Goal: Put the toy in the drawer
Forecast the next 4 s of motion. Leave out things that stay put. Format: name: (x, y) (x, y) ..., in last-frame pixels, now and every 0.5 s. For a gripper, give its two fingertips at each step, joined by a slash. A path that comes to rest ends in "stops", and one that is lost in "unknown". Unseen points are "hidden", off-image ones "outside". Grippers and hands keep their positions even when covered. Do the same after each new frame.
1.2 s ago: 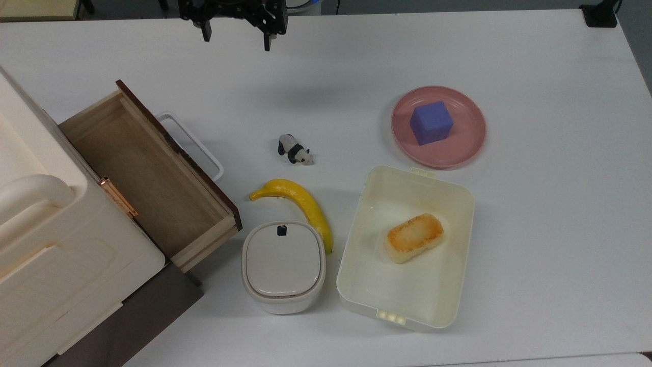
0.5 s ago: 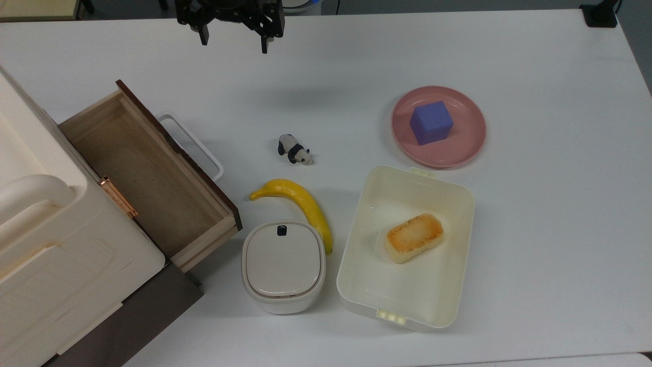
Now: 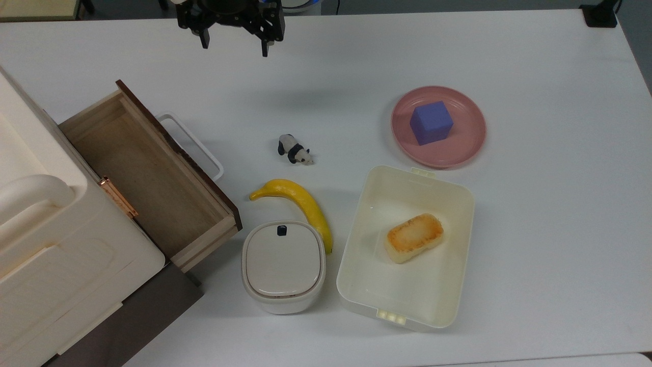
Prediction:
black and white toy panda: (294, 150) (294, 150) (294, 150) (294, 150) (293, 149) (274, 135) (167, 122) (124, 149) (129, 177)
gripper: (209, 46)/(263, 53) (224, 88)/(272, 82) (276, 128)/(310, 115) (284, 157)/(311, 145) (288, 157)/(304, 149) (264, 138)/(282, 130) (148, 119)/(172, 115) (113, 156)/(137, 154) (108, 148)/(162, 148)

